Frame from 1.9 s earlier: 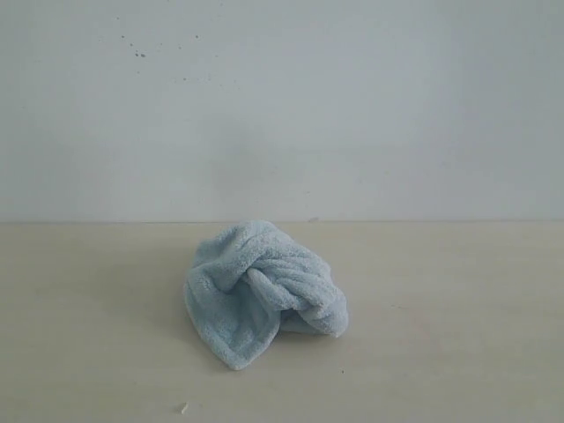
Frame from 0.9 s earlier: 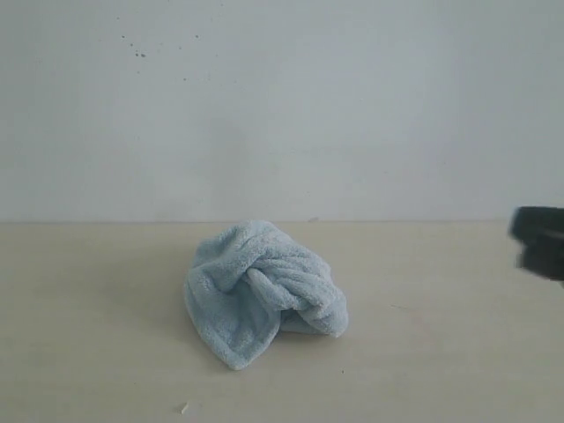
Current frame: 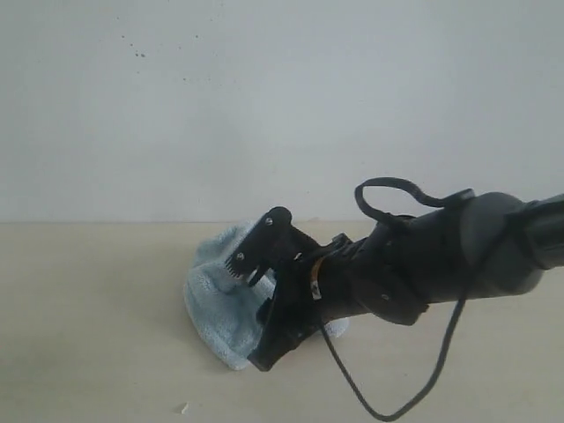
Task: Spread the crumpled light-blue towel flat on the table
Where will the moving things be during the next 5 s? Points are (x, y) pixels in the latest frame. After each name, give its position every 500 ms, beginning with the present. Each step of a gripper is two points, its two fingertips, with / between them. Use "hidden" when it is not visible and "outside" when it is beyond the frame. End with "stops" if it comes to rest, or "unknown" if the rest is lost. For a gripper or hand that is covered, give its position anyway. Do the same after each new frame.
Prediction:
light-blue towel: (262, 292) (256, 299) (250, 305) (383, 288) (425, 304) (389, 331) (380, 341) (381, 346) (353, 339) (317, 328) (310, 321)
robot's left gripper: outside outside outside outside outside outside outside outside outside outside (99, 334)/(145, 367)
robot's right gripper: (263, 323)/(287, 289) (246, 307)/(261, 288) (266, 214)/(268, 213) (383, 142)/(385, 140) (454, 78)/(457, 76) (353, 173)/(355, 171) (351, 183)/(354, 181) (353, 196)/(355, 194) (279, 195)/(282, 193) (239, 144)/(241, 142) (238, 141)/(241, 139)

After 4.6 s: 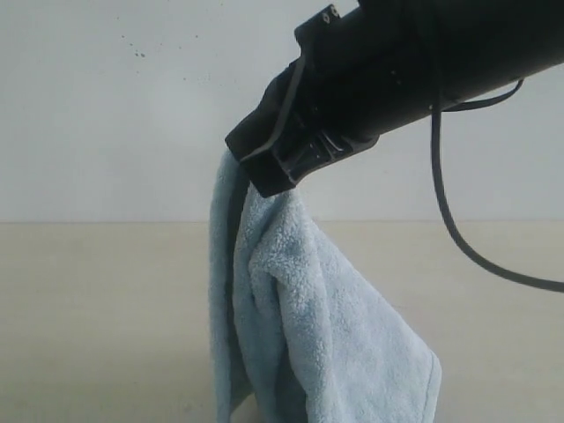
light-blue towel: (310, 326) (310, 320) (304, 316) (299, 313) (296, 310) (296, 309) (221, 336) (128, 370) (88, 392) stops
robot's left gripper: outside (141, 363)/(182, 403) (169, 390)/outside (176, 401)/outside (202, 374)/(232, 411) (181, 366)/(184, 368) (79, 243)/(83, 246) outside outside outside outside
robot's right gripper: (238, 145)/(241, 143) (238, 130)/(240, 128) (233, 117)/(236, 115) (228, 110)/(231, 109) (229, 107)/(232, 105) (230, 134)/(233, 132) (362, 136)/(364, 134) (391, 163)/(421, 136) (354, 217)/(381, 191) (263, 328)/(285, 307) (202, 400)/(221, 388)

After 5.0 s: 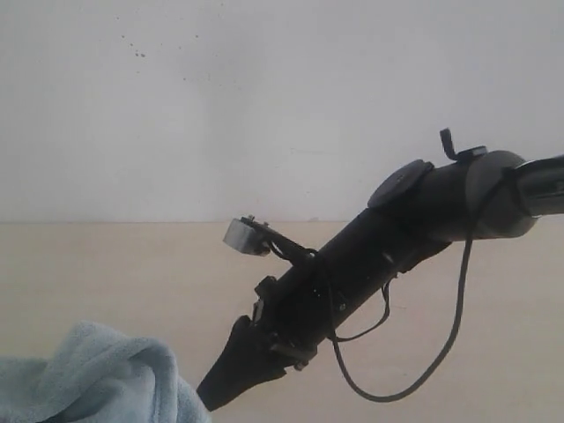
light-blue towel: (88, 397) (88, 397) (88, 397) (88, 398) (90, 397) (151, 356) (234, 254) (271, 259) (262, 322) (267, 332) (276, 327)
robot's left gripper: outside outside outside outside outside outside outside outside outside (16, 190)/(22, 194) outside/(21, 151)
robot's right gripper: (202, 400)/(221, 388) outside outside outside outside (309, 284)/(310, 284) (526, 117)/(528, 116) outside (456, 201)/(457, 200) (398, 187)/(404, 182) (419, 173)/(444, 160)

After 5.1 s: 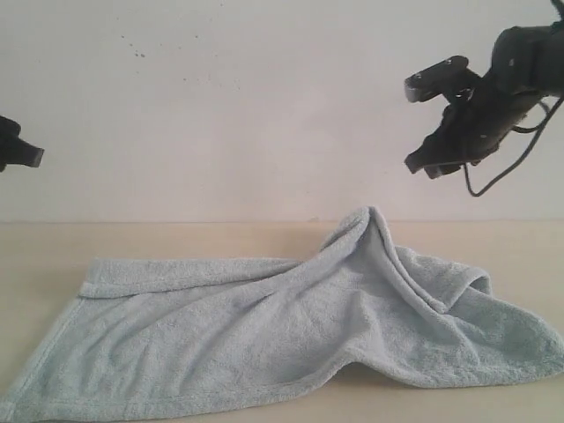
robot's left gripper: outside/(15, 150) outside/(33, 279) (26, 305)/(29, 307) (26, 305)/(29, 307) (26, 305)/(30, 307) (28, 304)/(31, 306) (32, 302)/(36, 303) (34, 299)/(38, 301) (37, 297)/(40, 298) (39, 294)/(43, 296) (40, 293)/(44, 294)
robot's right gripper: (432, 175)/(457, 164) (431, 225)/(456, 218) (464, 311)/(464, 311) (483, 361)/(483, 361) (424, 385)/(424, 385) (383, 394)/(383, 394) (404, 323)/(432, 313) (392, 362)/(419, 342) (403, 368)/(418, 356) (411, 355)/(412, 354) (416, 323)/(417, 322)

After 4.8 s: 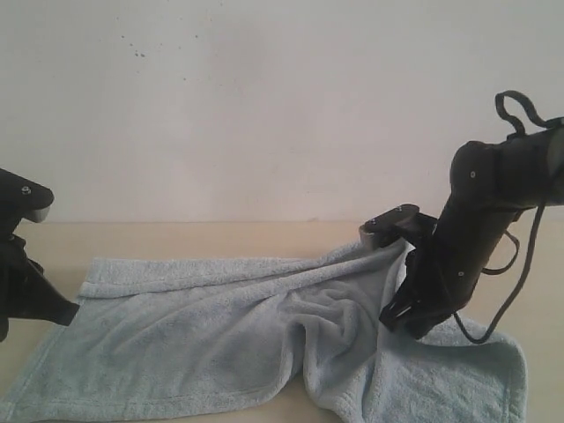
light-blue towel: (275, 337) (286, 330) (295, 330) stops
robot's left gripper: (40, 293)/(43, 295) (40, 293)/(44, 294) (39, 288)/(68, 302) (35, 289)/(69, 306) (60, 217)/(66, 220) (64, 261)/(97, 274) (86, 287)/(117, 287) (89, 281)/(116, 282) (83, 283)/(110, 284) (89, 292)/(107, 293) (94, 261)/(104, 261)
robot's right gripper: (412, 331)/(413, 331) (495, 205)/(497, 204) (505, 220)/(526, 221) (513, 299)/(524, 300) (500, 306)/(500, 306) (477, 280)/(477, 280) (471, 269)/(471, 269) (469, 267)/(469, 267) stops

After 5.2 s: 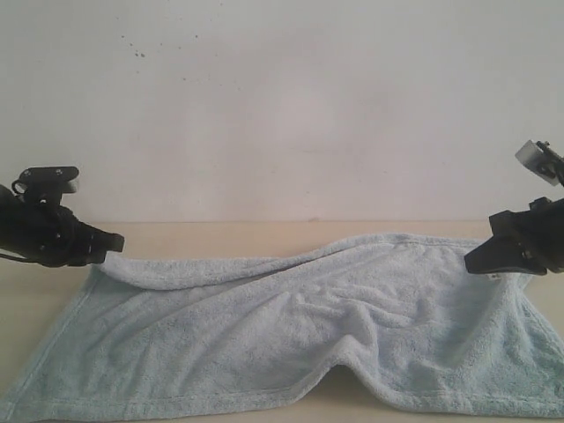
light-blue towel: (295, 329) (295, 330) (295, 330) (295, 330) (296, 330) (301, 334) (314, 349) (322, 352) stops
robot's left gripper: (96, 257)/(106, 257) (119, 207)/(151, 201) (68, 227)/(97, 227) (26, 286)/(60, 287) (29, 285)/(63, 285) (30, 286)/(63, 286) (34, 313)/(67, 312) (41, 310)/(75, 313) (46, 342)/(79, 346) (84, 348)/(88, 349) (82, 362)/(85, 362)
robot's right gripper: (467, 265)/(467, 265) (460, 264)/(460, 264) (513, 329)/(513, 329) (545, 351)/(545, 350) (543, 381)/(543, 381) outside outside outside outside stops

